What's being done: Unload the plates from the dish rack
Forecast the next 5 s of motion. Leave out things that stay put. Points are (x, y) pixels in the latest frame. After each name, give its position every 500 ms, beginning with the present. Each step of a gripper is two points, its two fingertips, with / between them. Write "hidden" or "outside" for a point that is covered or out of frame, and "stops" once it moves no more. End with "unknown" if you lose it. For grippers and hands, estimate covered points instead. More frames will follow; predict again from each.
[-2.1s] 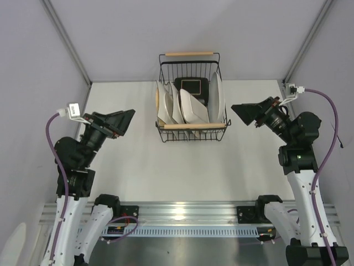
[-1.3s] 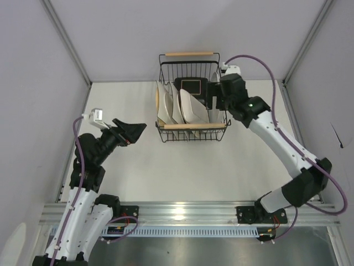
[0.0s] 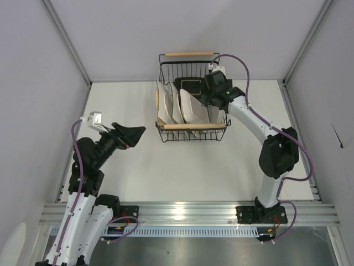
white oval plate: (217, 100) (217, 100) (217, 100) (215, 100) (215, 100) (215, 99) (216, 98) (216, 96) (217, 91) (227, 79) (266, 88)
robot's right gripper: (208, 101)/(225, 99) (206, 100)/(223, 98) (210, 98)/(228, 98) (212, 98)/(221, 98) (210, 98)/(217, 97) (216, 103)/(225, 101) (220, 100)/(221, 100) (219, 98)/(220, 98) (221, 92)/(223, 91) (239, 83)/(241, 83) (282, 95)/(284, 97)

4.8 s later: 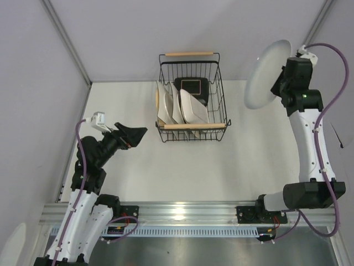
white oval plate: (268, 74) (263, 118) (253, 131) (252, 133) (252, 132) (253, 129) (254, 131) stops
robot's right gripper: (277, 86)/(279, 87) (272, 126)/(274, 127) (263, 139)/(265, 140) (262, 142)/(264, 143) (259, 142)/(260, 144) (257, 141)/(258, 143) (256, 141)/(260, 149) (256, 150)/(264, 164) (236, 126)/(248, 135) (186, 99)/(204, 96) (183, 107)/(200, 102)

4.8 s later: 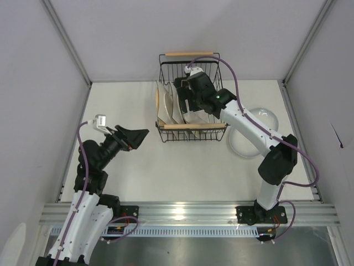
white rectangular plate: (194, 109) (194, 109) (197, 109) (203, 109) (205, 109) (208, 107) (214, 104) (219, 101) (248, 92) (271, 96) (271, 115)
robot's right gripper: (183, 107)/(201, 102) (182, 112)/(199, 106) (186, 110)/(203, 105) (195, 105)/(208, 102) (200, 107)/(208, 105) (203, 106)/(211, 104) (219, 95)/(222, 95) (231, 94)/(232, 94) (264, 85)/(266, 85) (296, 106)/(297, 107) (289, 127)/(290, 129)

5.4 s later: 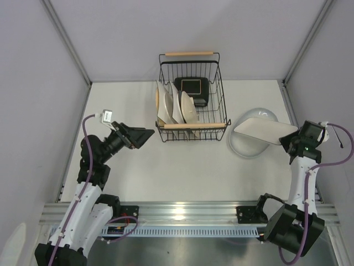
white rectangular plate: (266, 131) (266, 137) (269, 141) (267, 139) (265, 139) (265, 139) (263, 138) stops
robot's left gripper: (145, 128)/(153, 130) (166, 138)/(171, 145) (169, 140)/(174, 148) (167, 138)/(173, 147) stops
robot's right gripper: (282, 139)/(283, 140) (280, 145)/(281, 146) (283, 154)/(283, 156) (276, 152)/(276, 153) (272, 153)/(273, 162) (264, 153)/(266, 161) (259, 155)/(260, 160) (252, 147)/(254, 160) (246, 139)/(251, 150) (262, 116)/(270, 126) (286, 138)/(291, 143)

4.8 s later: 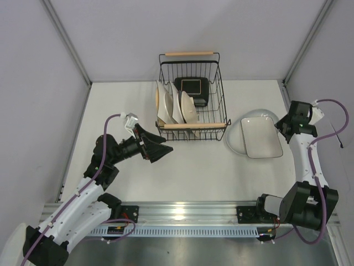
white rectangular plate: (262, 137) (262, 137) (254, 137) (253, 137) (252, 137) (251, 136) (251, 135) (250, 132) (256, 135) (257, 132) (256, 130)
robot's right gripper: (282, 127)/(291, 137) (286, 147)/(286, 147) (274, 154)/(274, 154) (271, 149)/(276, 154) (270, 140)/(274, 145) (265, 136)/(269, 141) (267, 136)/(271, 141) (263, 138)/(263, 138) (268, 142)/(268, 142) (267, 142)/(267, 142) (266, 139)/(266, 139)

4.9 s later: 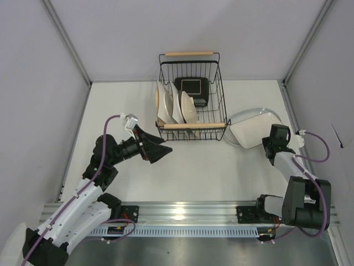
small beige plate: (190, 111) (190, 111) (190, 111) (190, 111) (190, 111) (190, 111) (190, 111) (190, 111) (192, 111) (195, 111) (198, 111)
robot's left gripper: (164, 140)/(172, 148) (164, 140)/(172, 148) (164, 140)/(172, 148) (163, 135)/(172, 140) (175, 103)/(190, 105) (178, 96)/(197, 98) (182, 100)/(199, 102) (181, 100)/(199, 102) (185, 102)/(202, 103) (192, 110)/(208, 111) (196, 112)/(212, 113)
robot's right gripper: (267, 141)/(267, 141) (261, 137)/(261, 137) (261, 134)/(262, 138) (267, 128)/(268, 138) (267, 113)/(273, 126) (262, 117)/(271, 128) (258, 115)/(267, 125) (247, 100)/(259, 108) (221, 97)/(233, 102) (207, 91)/(218, 97) (197, 86)/(208, 91)

